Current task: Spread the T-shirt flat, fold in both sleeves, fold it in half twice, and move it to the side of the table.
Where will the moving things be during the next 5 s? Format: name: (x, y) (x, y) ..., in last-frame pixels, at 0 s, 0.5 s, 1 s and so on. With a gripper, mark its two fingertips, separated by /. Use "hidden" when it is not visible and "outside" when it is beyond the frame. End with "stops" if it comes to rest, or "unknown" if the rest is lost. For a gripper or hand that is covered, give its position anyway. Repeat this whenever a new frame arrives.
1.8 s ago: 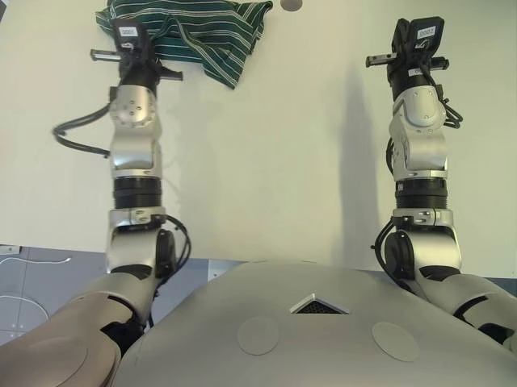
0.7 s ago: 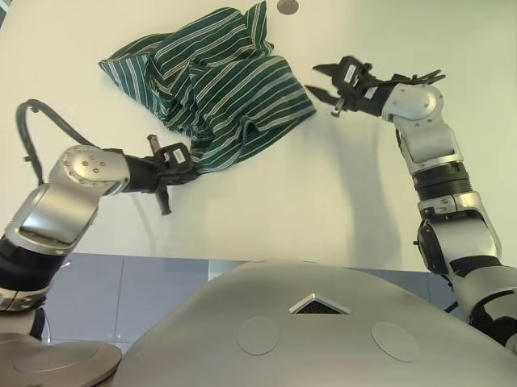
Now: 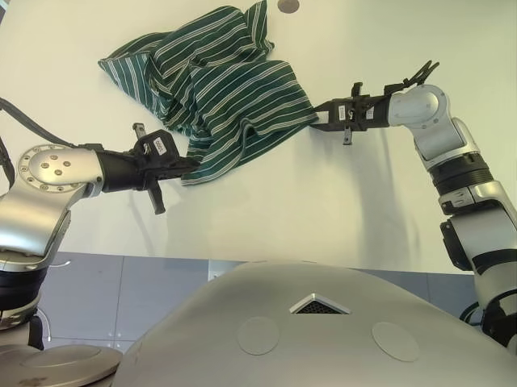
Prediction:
green striped T-shirt: (217, 92) (212, 65) (207, 39) (202, 12) (254, 0) (268, 71) (276, 118) (276, 124) (288, 117) (292, 119) (297, 121)
left gripper: (199, 163)/(199, 167) outside outside outside outside (190, 163)/(190, 167) (205, 174)/(209, 188) (188, 72)/(190, 76) (187, 65)/(190, 69) (190, 47)/(191, 51) (192, 28)/(193, 33)
right gripper: (309, 125)/(311, 109) outside outside outside outside (359, 173)/(359, 169) (350, 176)/(350, 162) (336, 73)/(340, 68) (354, 40)/(359, 35) (369, 59)/(373, 54) (384, 78)/(387, 73)

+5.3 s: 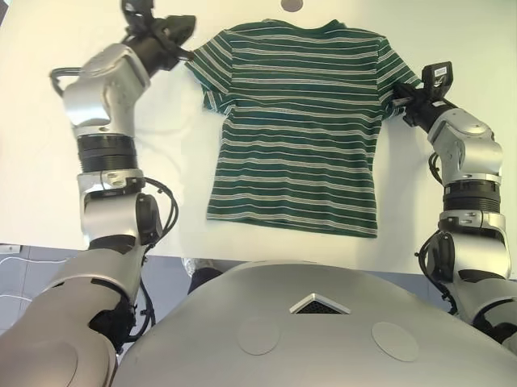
green striped T-shirt: (300, 122) (301, 123) (302, 123) (305, 125) (306, 127) (305, 128) (302, 129) (301, 131) (302, 128) (304, 122) (308, 91)
left gripper: (193, 17)/(194, 23) (204, 85)/(211, 89) (215, 65)/(218, 69) (246, 57)/(250, 61) (268, 45)/(275, 51) (241, 14)/(255, 21) (227, 39)/(240, 48) (219, 137)/(220, 155) (224, 167)/(220, 184) (235, 140)/(235, 147) (239, 45)/(240, 50)
right gripper: (393, 90)/(396, 84) (419, 31)/(427, 30) (408, 30)/(414, 27) (406, 36)/(414, 34) (404, 62)/(412, 59) (390, 86)/(394, 79) (330, 79)/(342, 67) (362, 178)/(365, 159) (378, 203)/(376, 187) (368, 161)/(368, 156) (390, 68)/(391, 63)

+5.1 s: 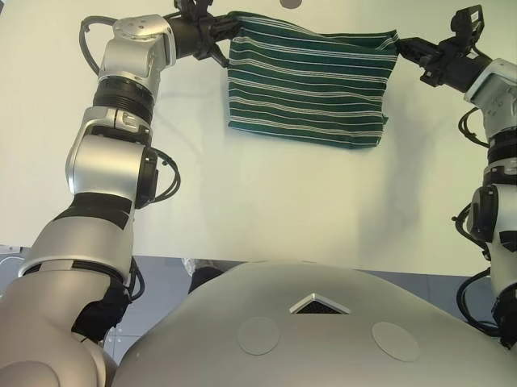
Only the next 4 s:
green striped T-shirt: (309, 84) (307, 88) (296, 119) (286, 142) (285, 143) (283, 149) (280, 136) (277, 116) (274, 97)
left gripper: (239, 23)/(241, 27) (256, 60)/(258, 65) (240, 97)/(240, 102) (198, 49)/(203, 65) (232, 163)/(230, 180) (247, 189)/(245, 196) (228, 156)/(229, 159) (202, 109)/(205, 111) (175, 62)/(181, 64)
right gripper: (396, 47)/(397, 42) (371, 33)/(374, 29) (354, 134)/(354, 128) (329, 144)/(330, 127) (340, 187)/(338, 170) (329, 193)/(328, 187) (314, 166)/(314, 162) (297, 131)/(299, 126) (280, 96)/(283, 91)

